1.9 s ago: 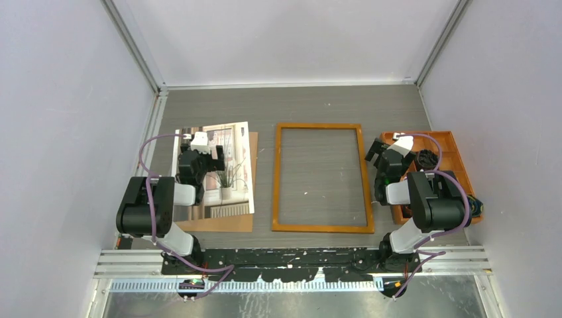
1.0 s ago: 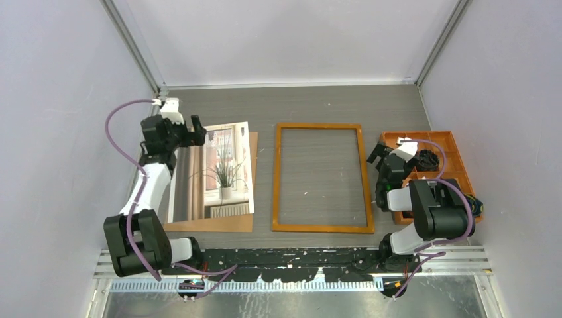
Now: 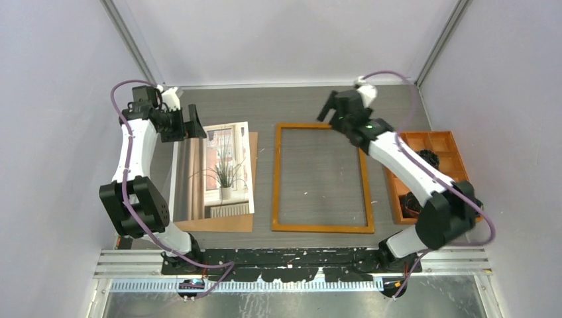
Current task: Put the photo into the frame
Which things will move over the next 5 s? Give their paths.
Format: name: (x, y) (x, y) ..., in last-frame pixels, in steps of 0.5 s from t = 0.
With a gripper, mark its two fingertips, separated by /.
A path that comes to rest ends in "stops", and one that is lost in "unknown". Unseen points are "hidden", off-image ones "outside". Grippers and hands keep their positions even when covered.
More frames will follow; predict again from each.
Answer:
wooden picture frame: (321, 177) (321, 177) (321, 177) (316, 177) (298, 173) (266, 164) (248, 153) (253, 152) (260, 151) (266, 150) (275, 151)
robot's left gripper: (184, 139)/(205, 135) (183, 145)/(204, 142) (183, 152)/(205, 150) (186, 161)/(207, 159) (191, 164)/(211, 161) (198, 162)/(217, 160) (202, 150)/(221, 149) (222, 147)/(240, 150) (234, 143)/(253, 150) (241, 143)/(261, 151) (237, 140)/(258, 150)
robot's right gripper: (323, 114)/(346, 125) (269, 152)/(293, 153) (273, 166)/(288, 166) (273, 166)/(278, 166) (251, 150)/(257, 151) (227, 133)/(231, 136) (223, 111)/(226, 115) (236, 108)/(239, 116) (247, 109)/(257, 121) (254, 112)/(266, 123) (270, 118)/(281, 123)

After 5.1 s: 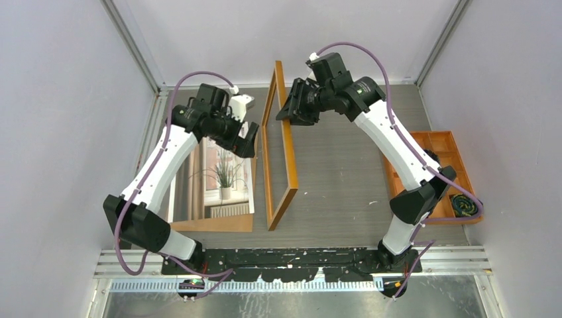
wooden picture frame: (278, 151) (284, 156) (291, 160) (298, 165) (301, 166) (302, 164) (307, 163) (313, 163) stops
robot's left gripper: (234, 142)/(254, 154) (226, 144)/(245, 161) (225, 150)/(242, 168) (232, 147)/(248, 165) (236, 150)/(251, 167) (238, 150)/(253, 168) (242, 151)/(257, 170) (247, 147)/(261, 167) (177, 128)/(201, 138) (136, 157)/(162, 161) (141, 160)/(165, 163)
robot's right gripper: (277, 119)/(287, 122) (309, 130)/(315, 132) (324, 143)/(330, 144) (339, 156)/(346, 155) (343, 158)/(348, 157) (343, 163)/(348, 163) (339, 160)/(356, 160) (346, 159)/(363, 162) (277, 131)/(298, 133) (243, 152)/(262, 154) (246, 143)/(264, 148)

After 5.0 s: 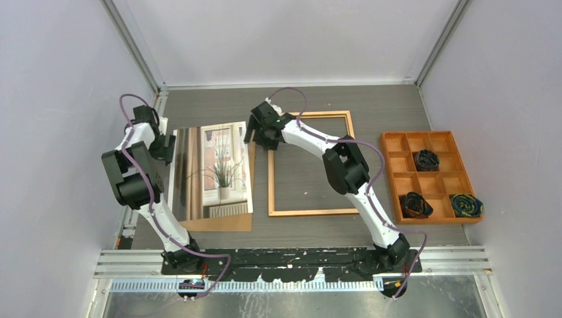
robot's left gripper: (141, 160)/(166, 163) (152, 157)/(176, 161) (152, 156)/(176, 161) (142, 154)/(167, 157) (140, 162)/(165, 165) (145, 162)/(169, 166) (149, 161)/(173, 164) (152, 160)/(176, 163) (156, 156)/(180, 161) stops
robot's right gripper: (247, 143)/(264, 148) (246, 142)/(261, 147) (245, 141)/(259, 147) (247, 151)/(262, 158) (243, 156)/(258, 164) (242, 156)/(256, 165) (244, 153)/(256, 164) (250, 145)/(265, 155) (251, 141)/(265, 150) (249, 138)/(262, 148) (241, 137)/(255, 146)

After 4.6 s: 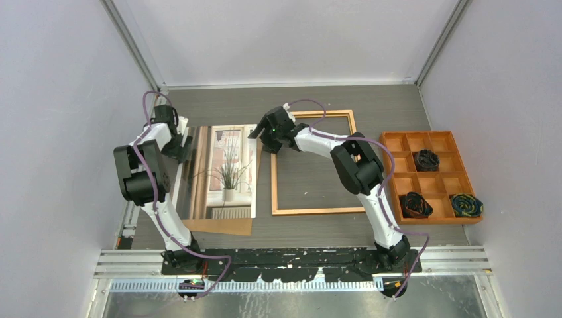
clear plastic sheet: (217, 174) (217, 172) (220, 167) (245, 162) (294, 164) (306, 169) (305, 171) (301, 168) (297, 165) (297, 163) (300, 156)
robot's left gripper: (157, 155)/(179, 162) (157, 155)/(179, 162) (156, 155)/(179, 162) (146, 132)/(172, 141) (210, 136)/(227, 153) (220, 142)/(235, 161) (220, 145)/(234, 164) (220, 146)/(235, 165) (220, 148)/(234, 167) (220, 149)/(234, 167) (220, 135)/(236, 153)
robot's right gripper: (249, 138)/(262, 148) (240, 138)/(253, 146) (238, 137)/(239, 138) (287, 115)/(287, 115) (323, 132)/(331, 140) (328, 155)/(346, 170) (317, 182)/(336, 197) (308, 183)/(322, 199) (306, 177)/(314, 190) (305, 171)/(306, 178) (306, 154)/(306, 154)

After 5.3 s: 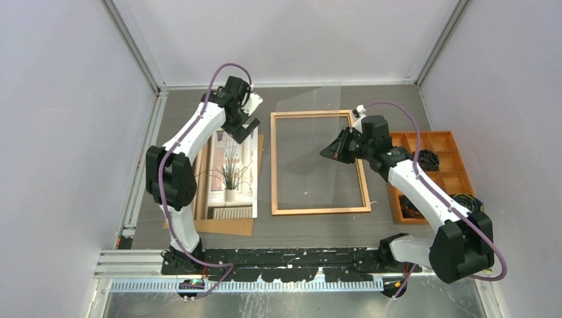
wooden picture frame: (318, 162) (318, 162) (318, 162) (318, 162) (318, 162) (317, 162) (315, 162) (306, 168) stops
clear plastic sheet: (304, 148) (312, 161) (309, 165) (309, 168) (309, 169) (310, 170) (309, 170) (307, 169) (305, 149) (300, 139) (299, 153)
photo of a potted plant: (218, 171) (218, 171) (209, 171) (205, 171) stops
brown backing board: (214, 182) (214, 182) (208, 181) (205, 180) stops
robot's left gripper: (221, 124)/(239, 141) (245, 140)/(261, 158) (240, 144)/(254, 163) (235, 138)/(250, 156) (257, 144)/(274, 155) (263, 151)/(277, 158) (268, 155)/(273, 158) (259, 155)/(264, 159) (228, 119)/(244, 125) (211, 134)/(227, 138) (210, 138)/(226, 143)
robot's right gripper: (322, 153)/(322, 154) (336, 171)/(336, 171) (336, 175)/(336, 175) (334, 177)/(334, 177) (338, 180)/(338, 180) (337, 181)/(337, 181) (336, 180)/(336, 180) (330, 175)/(330, 175) (325, 152)/(325, 152) (319, 132)/(319, 132) (320, 154)/(320, 154)

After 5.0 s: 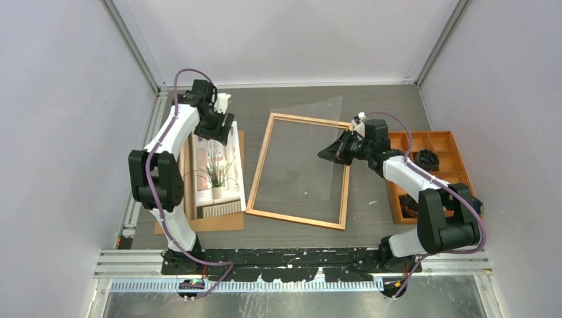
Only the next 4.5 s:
clear plastic sheet: (299, 155) (302, 162) (305, 165) (305, 166) (305, 167) (305, 168) (305, 165) (303, 160) (301, 158) (299, 156)
robot's right gripper: (320, 155)/(320, 155) (324, 166)/(324, 166) (326, 167)/(326, 167) (326, 168)/(326, 168) (326, 170)/(326, 170) (327, 173)/(327, 173) (326, 169)/(326, 169) (325, 164)/(325, 164) (323, 161)/(323, 161) (322, 160)/(322, 160)

